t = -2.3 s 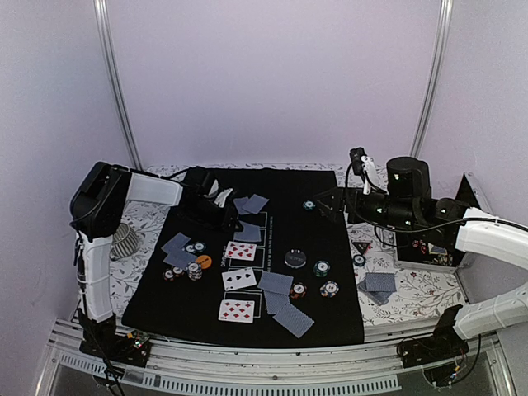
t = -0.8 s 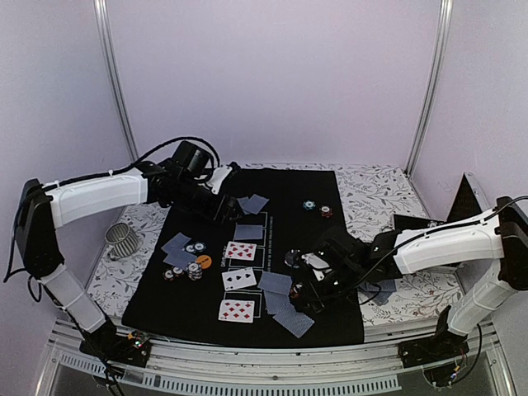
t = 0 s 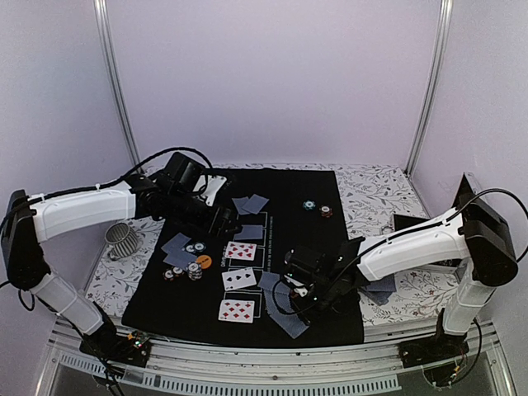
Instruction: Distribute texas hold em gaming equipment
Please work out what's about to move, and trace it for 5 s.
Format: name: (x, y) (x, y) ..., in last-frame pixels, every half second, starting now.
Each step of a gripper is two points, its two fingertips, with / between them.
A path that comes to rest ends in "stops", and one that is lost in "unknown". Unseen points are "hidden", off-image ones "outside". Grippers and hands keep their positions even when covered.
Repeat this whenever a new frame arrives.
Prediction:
blue-backed playing card: (291, 322) (292, 325) (292, 328) (292, 328) (292, 328) (286, 332) (287, 332) (288, 332) (287, 332) (287, 321) (286, 300)
left gripper: (230, 238)/(242, 229) (247, 276)/(261, 271) (258, 311)/(275, 308) (262, 340)/(280, 335) (259, 345)/(277, 340) (254, 344)/(274, 343) (248, 336)/(269, 335) (248, 337)/(268, 336) (249, 335)/(269, 335) (257, 317)/(271, 310) (282, 285)/(283, 266)
right gripper: (295, 312)/(307, 324) (300, 313)/(315, 324) (301, 314)/(318, 324) (295, 314)/(313, 326) (295, 325)/(307, 329) (297, 327)/(305, 331) (301, 323)/(314, 327) (296, 326)/(306, 329) (291, 328)/(294, 332) (291, 317)/(293, 321) (290, 295)/(293, 299)

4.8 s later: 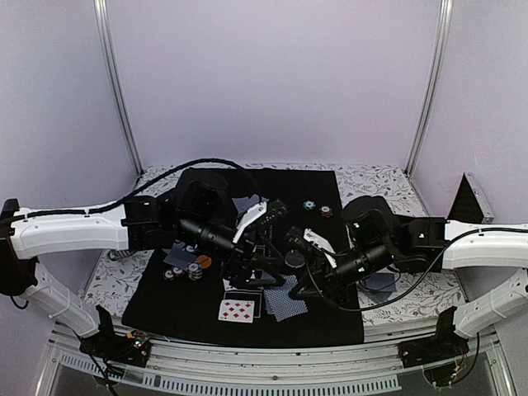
blue-backed playing card: (285, 299) (287, 302) (283, 285) (261, 230) (250, 207) (252, 214) (253, 219) stops
left gripper: (283, 283)/(284, 262) (279, 289)/(281, 276) (272, 278)/(274, 272) (249, 229)/(252, 225) (237, 210)/(242, 203) (235, 217)/(243, 207) (231, 215)/(241, 201) (223, 200)/(236, 183) (217, 187)/(228, 171) (210, 190)/(221, 170) (205, 188)/(217, 168)
right gripper: (290, 294)/(293, 298) (290, 298)/(293, 301) (295, 281)/(298, 288) (315, 252)/(320, 262) (326, 240)/(333, 251) (328, 241)/(335, 251) (336, 239)/(344, 249) (352, 237)/(360, 245) (354, 245)/(364, 252) stops

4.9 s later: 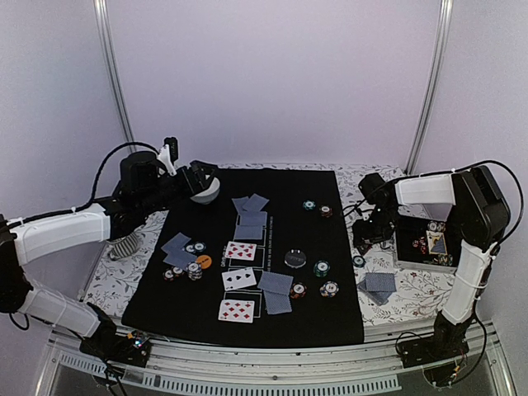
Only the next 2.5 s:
red and black triangular marker: (362, 248) (321, 241) (300, 241) stops
left gripper: (205, 188)/(218, 167) (200, 190)/(211, 168) (199, 193)/(210, 171) (193, 202)/(201, 180) (173, 216)/(175, 193) (153, 231)/(149, 207)
right gripper: (357, 247)/(365, 252) (316, 234)/(325, 235) (304, 217)/(315, 220) (327, 203)/(340, 212) (359, 217)/(369, 230) (392, 231)/(397, 248)

